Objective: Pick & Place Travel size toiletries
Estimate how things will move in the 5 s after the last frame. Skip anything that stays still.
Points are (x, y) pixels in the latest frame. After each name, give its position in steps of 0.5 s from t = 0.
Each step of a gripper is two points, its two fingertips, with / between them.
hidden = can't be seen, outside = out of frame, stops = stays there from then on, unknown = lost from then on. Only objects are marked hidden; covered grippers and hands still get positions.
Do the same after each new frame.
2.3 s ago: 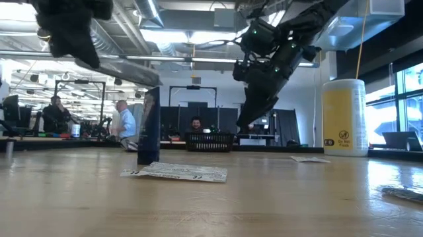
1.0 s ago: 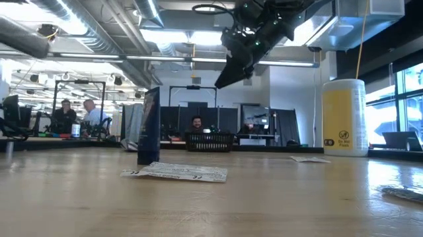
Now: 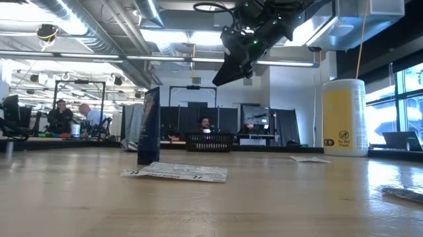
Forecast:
robot's left gripper: outside outside outside outside outside outside outside outside (149, 10)/(150, 10) (177, 23)/(174, 18) (151, 57)/(145, 51)
robot's right gripper: (213, 83)/(216, 85) (212, 81)/(214, 83) (211, 81)/(214, 83) (211, 81)/(214, 83) (215, 85)/(217, 87) (227, 85)/(227, 88) (231, 65)/(230, 68) (251, 40)/(250, 42) (283, 1)/(281, 4) outside outside

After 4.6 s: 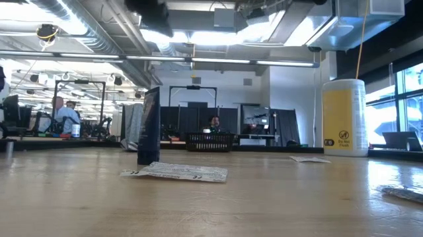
dark blue toiletry tube: (149, 127) (149, 127) (149, 127) (149, 127) (149, 127) (157, 124) (195, 89) (224, 62) (236, 51) (258, 43) (323, 46)
robot's left gripper: (171, 37)/(168, 32) (143, 62)/(135, 55) (145, 66)/(133, 62) (146, 87)/(134, 86) (152, 104)/(140, 105) (147, 102)/(146, 102) (183, 73)/(183, 73) (218, 31)/(218, 31) (222, 25)/(222, 25) (213, 43)/(209, 39) (197, 74)/(195, 70)
robot's right gripper: outside outside outside outside outside outside (250, 9)/(251, 13) (229, 11)/(232, 21) (229, 15)/(230, 18) (246, 15)/(246, 16) (302, 9)/(302, 9)

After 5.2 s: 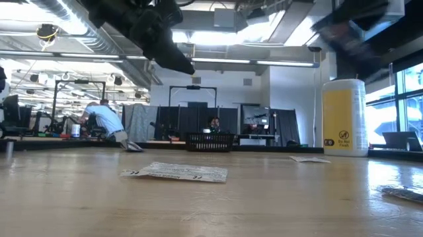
robot's right gripper: (338, 17)/(338, 17) outside outside outside outside outside outside outside outside outside outside

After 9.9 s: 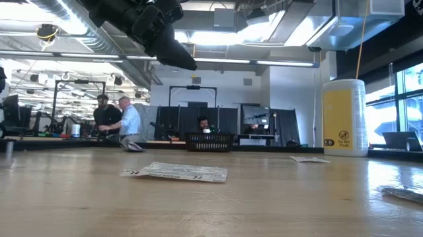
small white sachet: (309, 159) (309, 159) (309, 159) (309, 159) (309, 159) (309, 159) (309, 159) (309, 159) (305, 158) (305, 157) (288, 121)
robot's right gripper: outside outside outside (305, 75)/(305, 76) (285, 97)/(286, 97) (280, 127)/(290, 130) (284, 141)/(298, 143) (291, 159)/(302, 158) (294, 161)/(299, 160) (297, 157)/(297, 157) (278, 119)/(278, 119)

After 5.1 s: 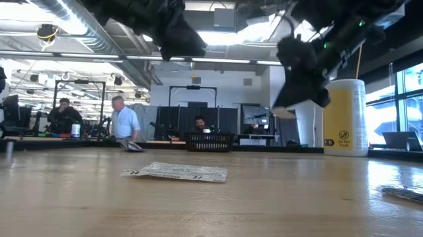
small white sachet: (284, 113) (267, 74) (266, 51) (258, 39) (257, 44) (255, 46) (249, 42) (248, 45) (249, 46) (239, 63) (217, 91)
robot's left gripper: (205, 54)/(206, 46) (208, 48)/(210, 38) (225, 54)/(225, 40) (243, 45)/(242, 29) (245, 49)/(246, 34) (244, 47)/(247, 32) (245, 46)/(247, 32) (245, 45)/(245, 44) (245, 47)/(245, 47) (238, 61)/(238, 61) (208, 90)/(208, 90)
robot's right gripper: (273, 109)/(273, 109) (256, 71)/(256, 71) (253, 43)/(253, 43) (252, 27)/(252, 27) (252, 27)/(252, 27) (251, 35)/(251, 35) (246, 29)/(246, 29) (242, 31)/(242, 31) (256, 18)/(260, 21) (267, 36)/(274, 46) (270, 49)/(275, 55)

